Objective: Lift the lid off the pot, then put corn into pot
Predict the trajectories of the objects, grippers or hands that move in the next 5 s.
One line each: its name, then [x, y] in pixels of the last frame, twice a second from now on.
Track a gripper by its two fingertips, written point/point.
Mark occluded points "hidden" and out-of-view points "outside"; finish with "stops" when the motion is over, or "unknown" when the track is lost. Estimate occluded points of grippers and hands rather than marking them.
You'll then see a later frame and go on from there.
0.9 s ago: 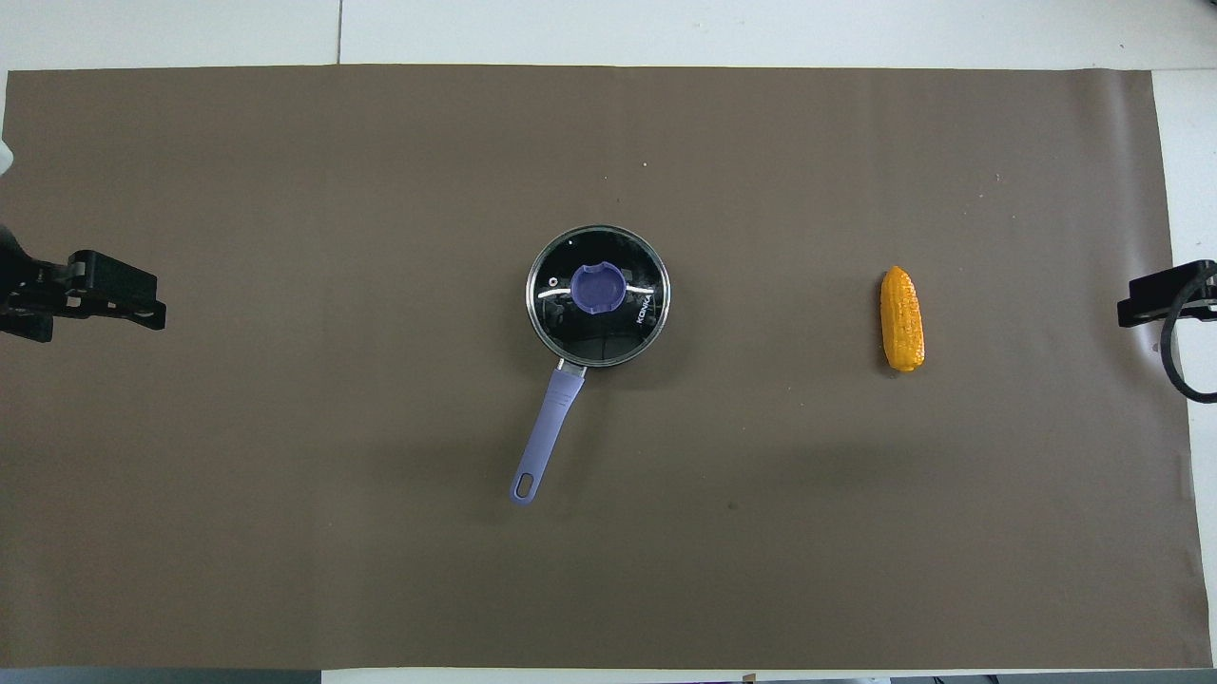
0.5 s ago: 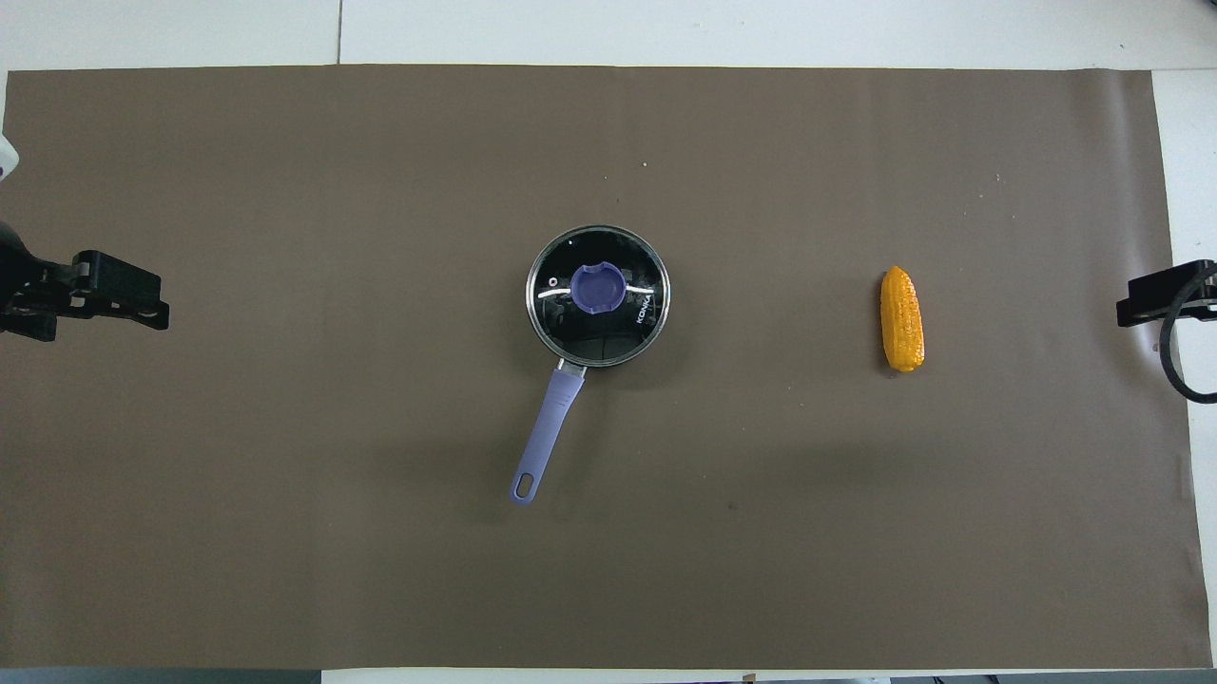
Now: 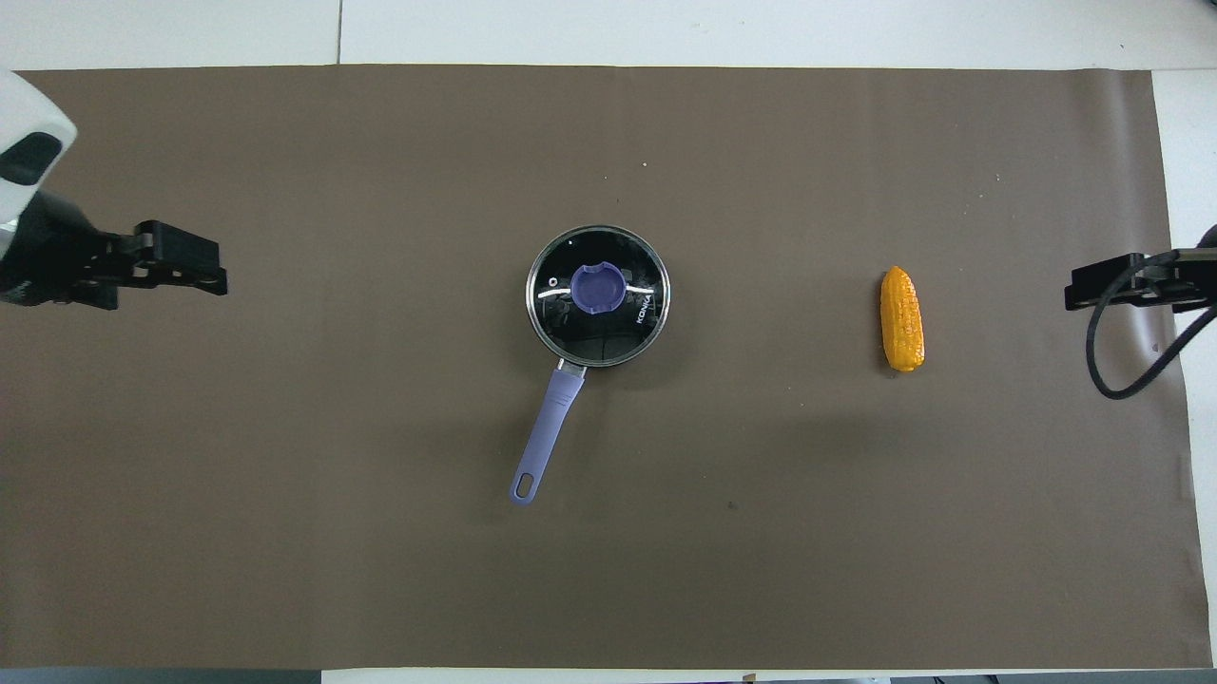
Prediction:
glass lid with purple knob: [597, 296] [597, 296] [597, 296] [597, 296] [597, 296] [597, 296] [597, 296] [597, 296] [592, 295] [541, 276] [331, 250]
yellow corn cob: [901, 319] [901, 319] [901, 319] [901, 319] [908, 315] [926, 300] [926, 300] [926, 302] [923, 301] [889, 291] [743, 294]
robot's left gripper: [217, 281]/[113, 296] [551, 263]/[465, 274] [635, 274]/[558, 276] [640, 276]/[563, 276] [630, 267]/[555, 269] [632, 273]/[557, 278] [630, 278]/[559, 283] [624, 283]/[570, 287] [624, 283]/[571, 288] [617, 271]/[560, 280] [331, 218]/[271, 227]
robot's right gripper: [1175, 300]/[1074, 298] [1011, 297]/[935, 300] [950, 310]/[882, 315] [929, 317]/[878, 321] [924, 315]/[895, 317] [949, 297]/[916, 301] [945, 298]/[912, 303] [944, 299]/[911, 304] [944, 299]/[911, 304] [931, 298]/[899, 303] [763, 294]/[731, 294]

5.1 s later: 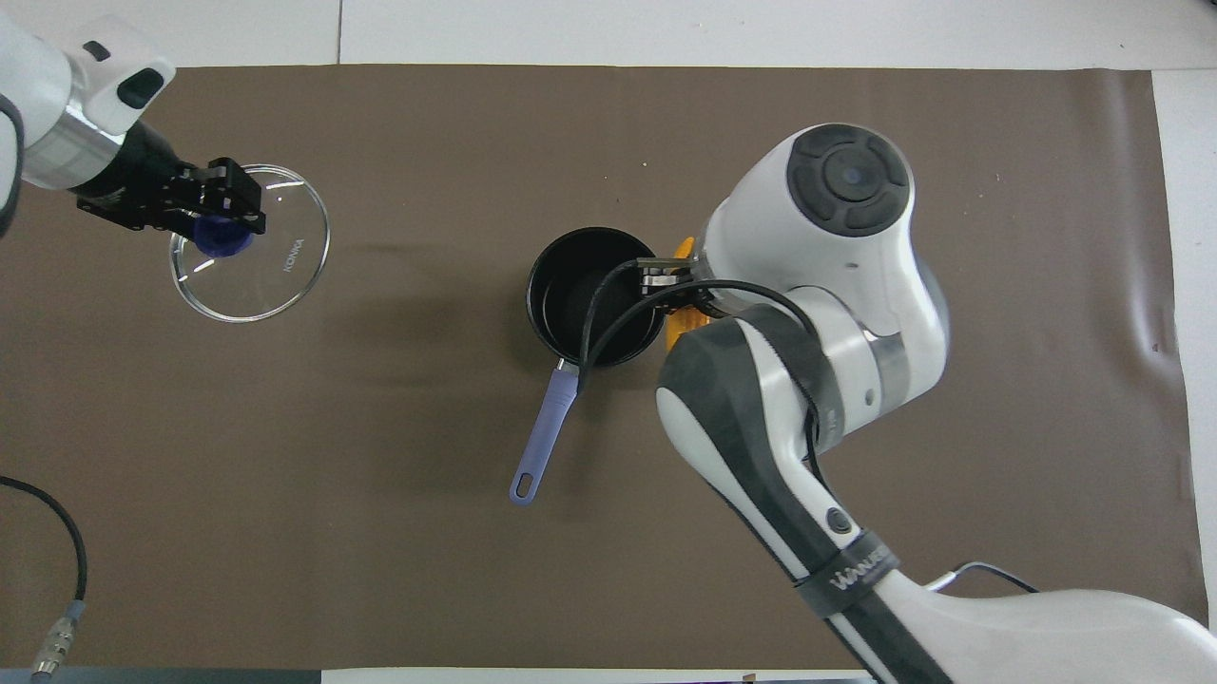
glass lid with purple knob: [249, 241] [218, 295] [233, 312] [243, 321] stops
yellow corn cob: [687, 296] [602, 305] stops
robot's left gripper: [254, 223]/[196, 231] [217, 282]/[167, 286] [242, 305]/[194, 307] [247, 309]/[198, 310] [252, 312]/[198, 313] [226, 282]/[152, 283] [205, 286]/[117, 284] [176, 332]/[78, 336] [151, 328]/[44, 330] [179, 332]/[76, 329] [171, 321]/[69, 326]
robot's right gripper: [704, 306]/[672, 304] [615, 323]/[585, 322] [617, 296]/[588, 293] [620, 292]/[589, 290] [711, 267]/[636, 266] [1022, 246]/[916, 249] [1152, 277]/[1043, 283] [1194, 317]/[1082, 321] [1190, 317]/[1079, 321] [1199, 320]/[1090, 320] [1202, 306]/[1093, 306]

